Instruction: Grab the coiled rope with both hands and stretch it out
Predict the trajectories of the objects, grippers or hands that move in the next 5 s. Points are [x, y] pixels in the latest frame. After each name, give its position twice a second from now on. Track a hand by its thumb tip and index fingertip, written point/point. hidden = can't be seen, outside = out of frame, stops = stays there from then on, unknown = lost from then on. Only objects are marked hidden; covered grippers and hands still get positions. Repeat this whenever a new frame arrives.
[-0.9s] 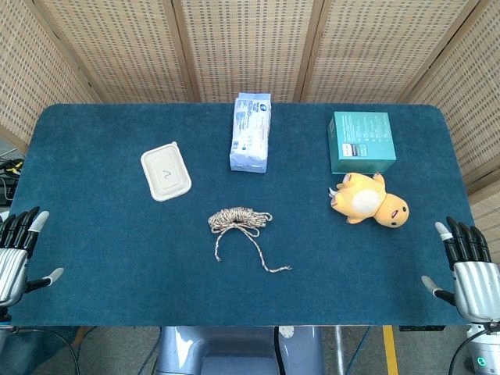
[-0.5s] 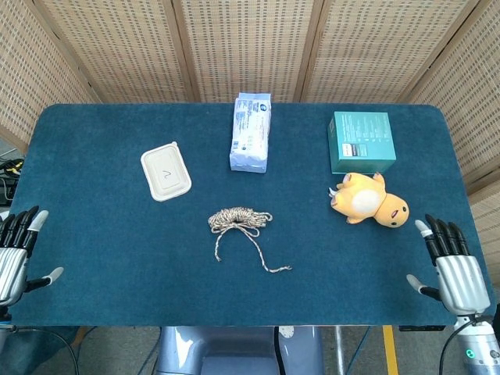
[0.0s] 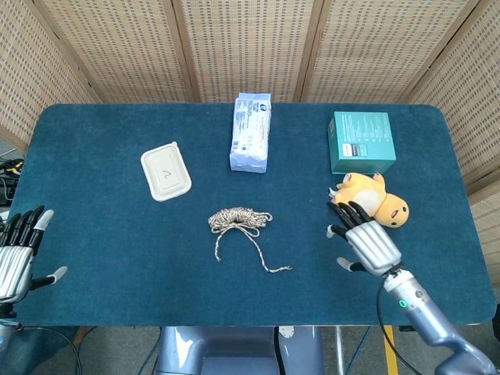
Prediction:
left robot hand: [66, 269]/[52, 211] [69, 268]/[57, 211] [70, 268]/[58, 211] [70, 269]/[59, 212] [70, 269]/[59, 212] [72, 269]/[61, 212] [95, 258]/[102, 210] [136, 252]/[152, 220] [189, 251]/[201, 238] [219, 253]/[226, 246] [223, 254]/[232, 249]
right robot hand: [338, 260]/[329, 234] [290, 266]/[282, 250] [282, 270]/[276, 257] [279, 272]/[273, 262] [277, 273]/[273, 265] [277, 270]/[273, 264] [282, 263]/[277, 256] [284, 259]/[278, 252] stops

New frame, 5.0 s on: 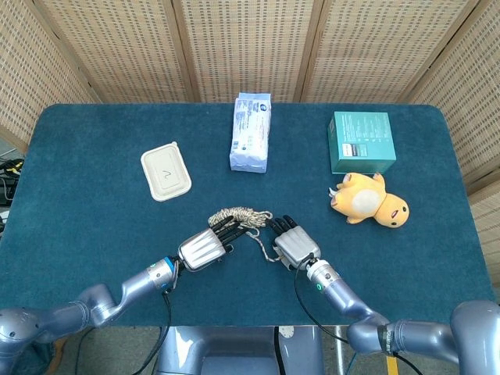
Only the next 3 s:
left robot hand: [223, 254]/[232, 249] [226, 253]/[233, 252] [227, 254]/[233, 253] [222, 250]/[227, 249] [198, 230]/[202, 227] [132, 206]/[137, 199] [123, 227]/[138, 184]
right robot hand: [282, 259]/[276, 251] [282, 259]/[277, 251] [283, 258]/[277, 250] [286, 256]/[280, 248] [295, 245]/[291, 239] [352, 226]/[348, 219] [360, 231]/[349, 198]

